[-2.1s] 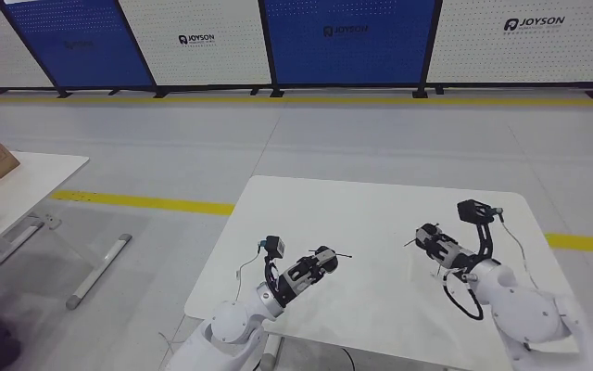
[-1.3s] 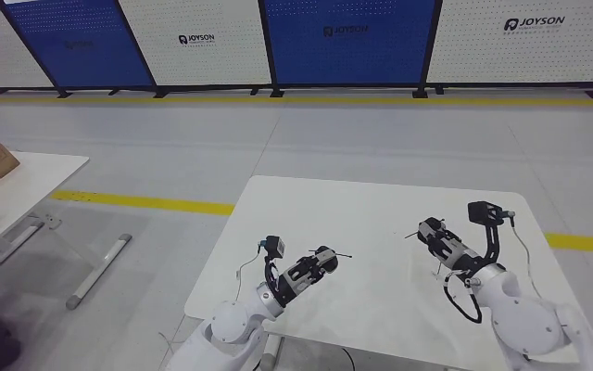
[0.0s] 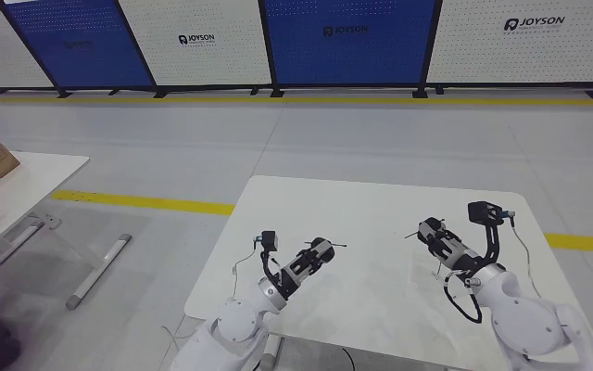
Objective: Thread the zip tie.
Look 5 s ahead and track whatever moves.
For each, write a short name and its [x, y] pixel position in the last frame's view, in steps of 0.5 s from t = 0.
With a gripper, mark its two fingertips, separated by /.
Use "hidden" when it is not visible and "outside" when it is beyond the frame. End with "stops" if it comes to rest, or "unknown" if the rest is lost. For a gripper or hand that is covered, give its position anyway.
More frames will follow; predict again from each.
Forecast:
black zip tie: [424, 229] [423, 228] [384, 232] [378, 235] [371, 234] [370, 232] [370, 230] [367, 229] stops
robot's right gripper: [418, 224]/[419, 224] [417, 224]/[417, 224] [376, 228]/[377, 228] [371, 230]/[371, 230] [367, 228]/[367, 228] [367, 228]/[367, 228] [366, 226]/[366, 226] [365, 225]/[365, 225] [360, 222]/[360, 222] stops

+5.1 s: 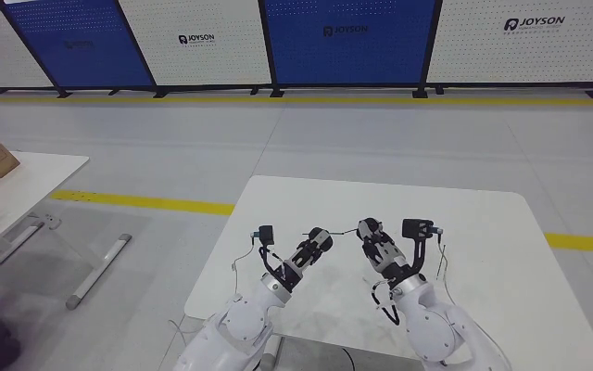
robot's right gripper: [359, 221]/[359, 221] [356, 222]/[356, 222] [350, 226]/[350, 226] [354, 222]/[354, 222] [355, 222]/[355, 222] [345, 224]/[361, 224] [354, 224]/[355, 224] [350, 225]/[351, 225] [351, 226]/[351, 226] [349, 227]/[349, 227] [347, 229]/[348, 229]

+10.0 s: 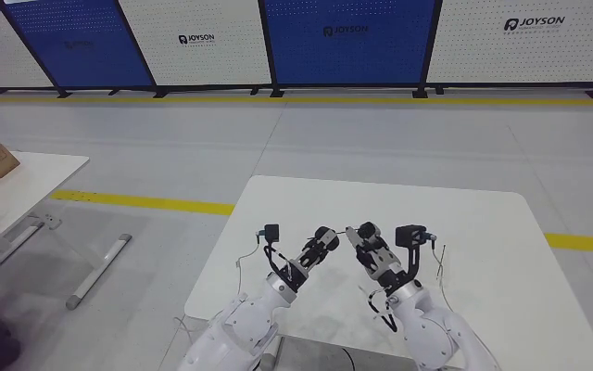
black zip tie: [325, 236] [325, 231] [323, 231] [324, 232] [326, 232] [327, 232] [330, 234] [332, 237] stops
robot's right gripper: [347, 229]/[359, 227] [349, 240]/[384, 236] [362, 236]/[410, 230] [352, 247]/[398, 235] [351, 249]/[394, 237] [344, 242]/[374, 232] [342, 241]/[366, 231] [342, 240]/[362, 231] [347, 236]/[353, 233] [350, 236]/[351, 236] [347, 240]/[347, 240]

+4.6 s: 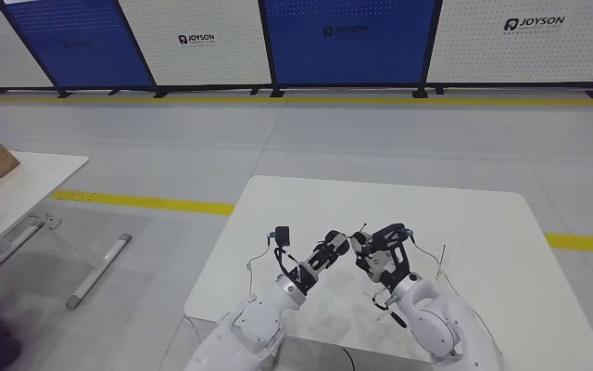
robot's right gripper: [350, 237]/[350, 237] [346, 241]/[346, 241] [346, 246]/[346, 246] [347, 250]/[348, 249] [344, 256]/[375, 241] [344, 257]/[383, 238] [346, 245]/[365, 235] [350, 240]/[353, 238] [349, 241]/[349, 241] [344, 245]/[345, 245] [340, 246]/[350, 241]

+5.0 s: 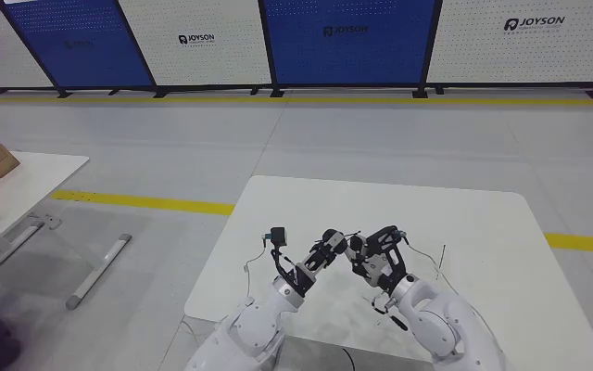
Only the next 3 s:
black zip tie: [335, 237] [335, 237] [335, 237] [333, 235] [331, 233] [324, 232] [318, 230]
black zip tie: [344, 240] [344, 241] [341, 241] [340, 240] [338, 239] [330, 238] [324, 235]
robot's left gripper: [342, 231]/[342, 231] [345, 234]/[345, 234] [343, 230]/[343, 230] [341, 228]/[341, 228] [337, 227]/[337, 227] [326, 224]/[326, 224] [326, 225]/[326, 225]
robot's right gripper: [340, 246]/[350, 241] [342, 242]/[348, 239] [341, 242]/[342, 242] [339, 244]/[340, 244] [346, 242]/[371, 231] [427, 238]/[448, 239] [432, 237]/[451, 240]

